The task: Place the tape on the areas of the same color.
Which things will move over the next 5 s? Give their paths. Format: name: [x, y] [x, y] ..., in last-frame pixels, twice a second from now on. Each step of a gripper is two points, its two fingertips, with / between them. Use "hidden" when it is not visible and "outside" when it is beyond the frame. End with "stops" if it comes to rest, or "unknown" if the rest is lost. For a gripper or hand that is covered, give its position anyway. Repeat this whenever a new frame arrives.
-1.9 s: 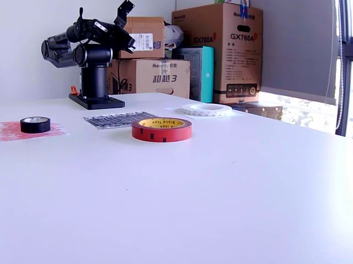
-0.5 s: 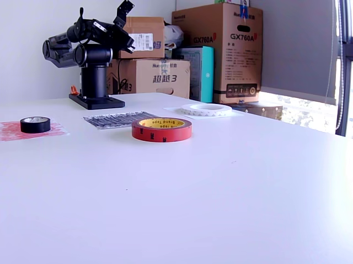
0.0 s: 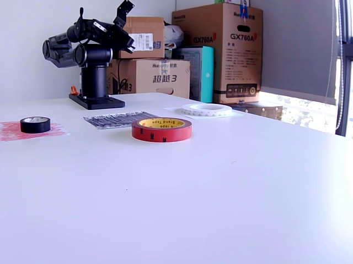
black robot gripper: [125, 45]/[127, 46] [125, 45]/[127, 46] [131, 20]/[133, 22] outside outside outside [149, 58]/[152, 58] [130, 62]/[133, 62] [77, 77]/[80, 77] [41, 89]/[45, 89] [30, 99]/[39, 100]

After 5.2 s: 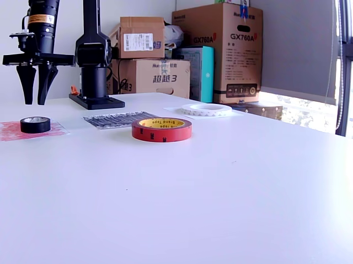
black tape roll: [35, 125] [35, 125] [35, 125] [35, 125] [33, 125] [31, 119] [65, 82] [147, 88] [143, 100] [118, 108] [116, 108]
black robot gripper: [29, 104]/[41, 104] [38, 106]/[56, 107] [32, 115]/[51, 117] [34, 121]/[53, 122] [40, 126]/[49, 126] [39, 120]/[47, 120] [75, 86]/[83, 86] [154, 89]/[161, 89] [149, 100]/[156, 100] [125, 108]/[132, 107] [123, 108]/[130, 108]

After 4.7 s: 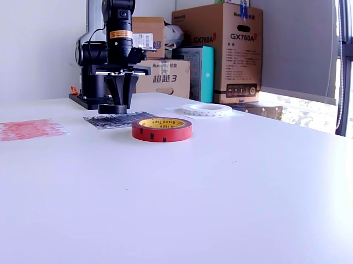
black tape roll: [113, 109] [118, 108] [123, 108] [124, 112] [125, 115] stops
black robot gripper: [120, 109]/[127, 108] [125, 108]/[132, 107] [129, 107]/[136, 106] [126, 107]/[138, 106] [130, 101]/[143, 100] [136, 87]/[152, 87] [127, 82]/[148, 81] [122, 99]/[145, 98] [122, 118]/[144, 117] [124, 124]/[146, 123] [125, 125]/[146, 125]

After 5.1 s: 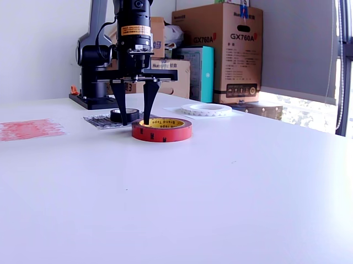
red tape roll: [162, 130] [160, 129] [157, 129] [116, 118] [75, 107] [35, 96] [26, 105] [24, 108] [26, 115] [29, 119] [28, 123]
black robot gripper: [125, 125]/[147, 125] [119, 135]/[141, 135] [125, 135]/[136, 134] [87, 122]/[97, 122] [48, 109]/[57, 110] [10, 97]/[18, 98] [3, 105]/[10, 106] [0, 108]/[8, 109] [1, 116]/[10, 117] [4, 118]/[13, 119] [4, 118]/[13, 119]

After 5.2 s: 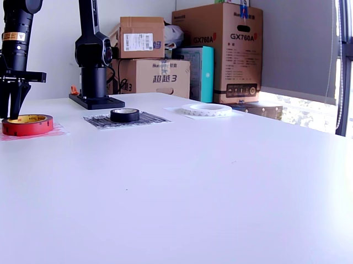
black robot gripper: [3, 118]/[13, 119] [2, 115]/[13, 116] [0, 84]/[0, 86] [72, 65]/[75, 65] [145, 45]/[149, 44] [165, 27]/[169, 24] [148, 13]/[153, 9] [133, 16]/[138, 12] [126, 17]/[130, 14] [124, 21]/[127, 18] [125, 23]/[128, 21]

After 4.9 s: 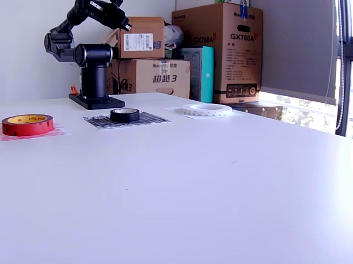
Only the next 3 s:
black robot gripper: [124, 23]/[127, 21] [129, 21]/[131, 20] [133, 30]/[136, 29] [131, 38]/[134, 37] stops

